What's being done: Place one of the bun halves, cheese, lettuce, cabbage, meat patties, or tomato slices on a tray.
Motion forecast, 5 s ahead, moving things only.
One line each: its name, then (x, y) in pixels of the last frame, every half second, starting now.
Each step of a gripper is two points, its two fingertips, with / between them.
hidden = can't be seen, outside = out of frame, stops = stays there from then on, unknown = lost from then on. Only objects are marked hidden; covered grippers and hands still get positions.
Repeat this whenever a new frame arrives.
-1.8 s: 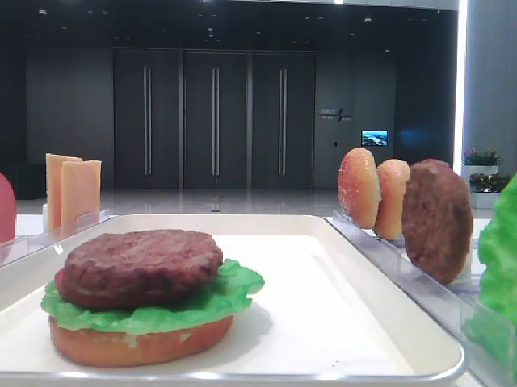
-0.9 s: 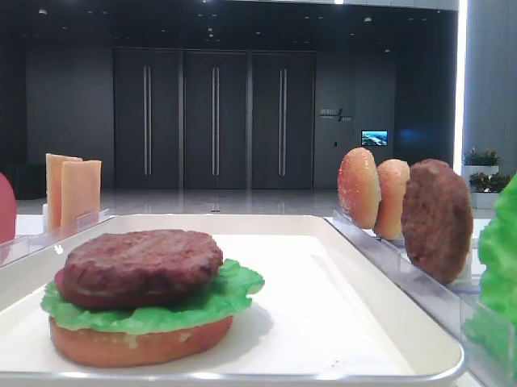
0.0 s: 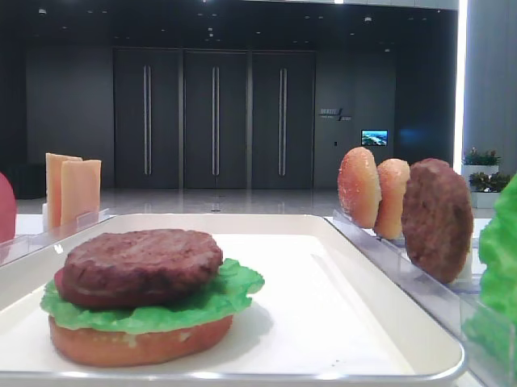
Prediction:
black robot gripper: outside outside outside (17, 118)/(58, 121) (49, 138)/(88, 141) (71, 163)/(108, 163) (69, 183)/(107, 186) (67, 190)/(106, 194) (70, 191)/(98, 195) (76, 191)/(87, 195) (78, 192)/(83, 195)

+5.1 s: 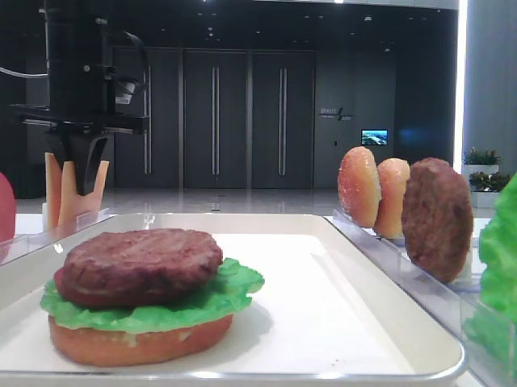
orange cheese slice: (81, 198) (80, 197) (93, 157) (105, 117) (117, 77) (15, 46) hidden (0, 47) (75, 20) (111, 2) (85, 21)
black robot gripper: (78, 192)/(83, 195) (78, 192)/(83, 194) (91, 150)/(95, 152) (104, 109)/(108, 110) (116, 67)/(120, 69) (11, 24)/(12, 23) outside outside outside outside (57, 14)/(65, 2)

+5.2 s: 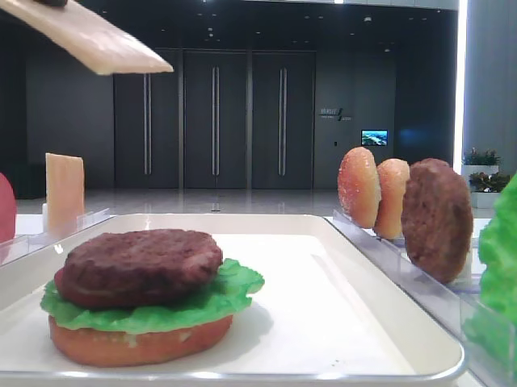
orange cheese slice: (81, 31) (75, 93) (75, 131) (89, 148) (105, 167) (106, 181) (106, 196) (117, 196) (132, 173) (139, 174) (142, 177)
black robot gripper: (57, 14)/(65, 2) (58, 74)/(65, 62) (61, 112)/(69, 100) (80, 131)/(89, 119) (103, 152)/(112, 139) (105, 165)/(114, 152) (105, 180)/(114, 167) (115, 182)/(124, 169) (128, 161)/(137, 148) (134, 164)/(143, 150) (137, 166)/(146, 152)

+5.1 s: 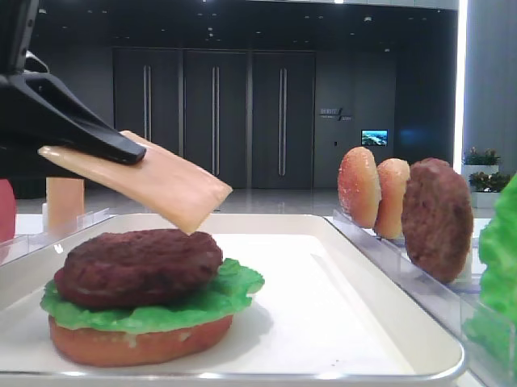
orange cheese slice: (141, 177) (137, 184) (127, 211) (116, 230) (115, 231) (115, 237) (113, 245) stops
black robot gripper: (137, 166)/(145, 152) (133, 171)/(142, 157) (113, 213)/(145, 151) (98, 246)/(145, 150) (81, 240)/(143, 152) (44, 230)/(108, 155) (13, 201)/(73, 142) outside outside outside outside

